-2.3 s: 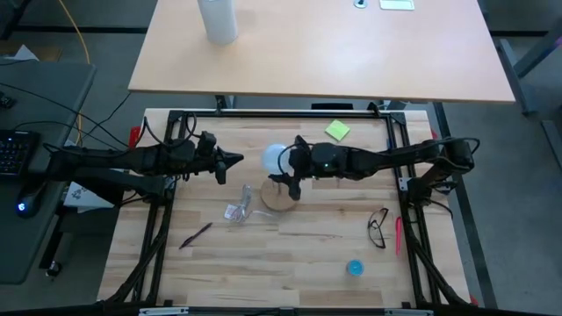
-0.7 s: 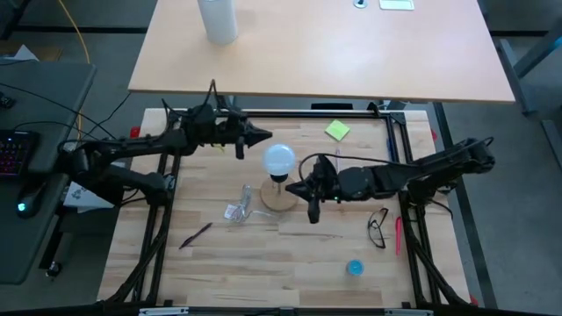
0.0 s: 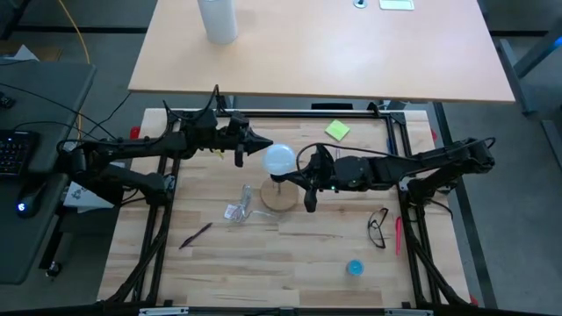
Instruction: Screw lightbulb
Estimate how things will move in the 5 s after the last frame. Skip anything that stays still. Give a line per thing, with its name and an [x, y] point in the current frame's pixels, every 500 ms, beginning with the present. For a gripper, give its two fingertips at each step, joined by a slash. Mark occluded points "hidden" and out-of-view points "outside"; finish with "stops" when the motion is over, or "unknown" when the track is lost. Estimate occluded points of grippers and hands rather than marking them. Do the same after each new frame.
white lightbulb: [279, 160] [280, 158] [281, 157] [281, 155] [280, 153] [280, 152] [280, 152] [287, 146] [304, 131] [321, 116] [345, 105]
robot's left gripper: [273, 143]/[273, 143] [271, 151]/[271, 151] [264, 158]/[264, 158] [264, 165]/[264, 165] [264, 164]/[264, 164] [262, 168]/[262, 168] [261, 165]/[261, 165] [256, 163]/[256, 163] [255, 162]/[255, 162] [256, 158]/[256, 158] [246, 162]/[246, 162]
robot's right gripper: [285, 176]/[285, 176] [287, 172]/[287, 172] [293, 158]/[293, 158] [294, 152]/[294, 152] [294, 153]/[294, 153] [307, 158]/[307, 158] [299, 182]/[302, 170] [283, 171]/[289, 157] [269, 166]/[276, 153] [295, 137]/[301, 129] [338, 109]/[346, 102]

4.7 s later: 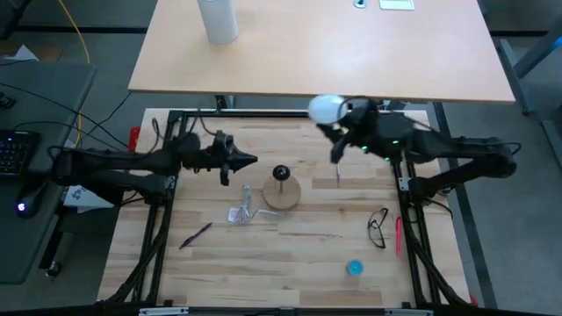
white lightbulb: [328, 111] [350, 107] [363, 110] [377, 134] [353, 157] [343, 156] [349, 158] [347, 164] [345, 170] [332, 192] [334, 189]
robot's left gripper: [258, 159]/[258, 159] [244, 170]/[244, 170] [242, 181]/[242, 181] stops
robot's right gripper: [316, 125]/[322, 116] [345, 101]/[353, 94] [353, 124]/[359, 116] [367, 149]/[374, 141] [338, 168]/[341, 162] [332, 165]/[334, 160] [338, 168]/[338, 163] [335, 180]/[337, 175] [337, 178]/[340, 175] [335, 188]/[337, 180] [337, 178]/[338, 166]

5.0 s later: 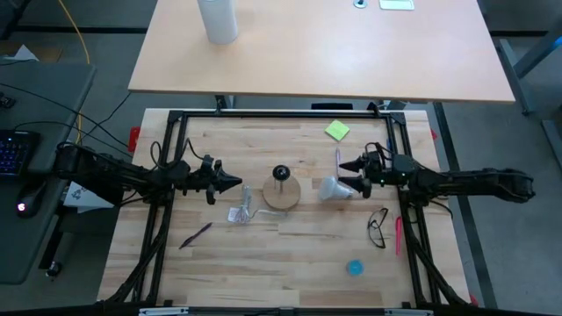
white lightbulb: [334, 189] [336, 182] [339, 175] stops
robot's left gripper: [242, 182]/[242, 182] [242, 183]/[242, 183] [242, 183]/[242, 183] [242, 183]/[242, 183] [242, 184]/[242, 184] [243, 184]/[243, 184] [243, 184]/[243, 184] [234, 187]/[234, 187] [221, 187]/[221, 187] stops
robot's right gripper: [337, 178]/[338, 166] [352, 167]/[348, 154] [355, 175]/[351, 163] [354, 180]/[351, 169] [351, 180]/[354, 160] stops

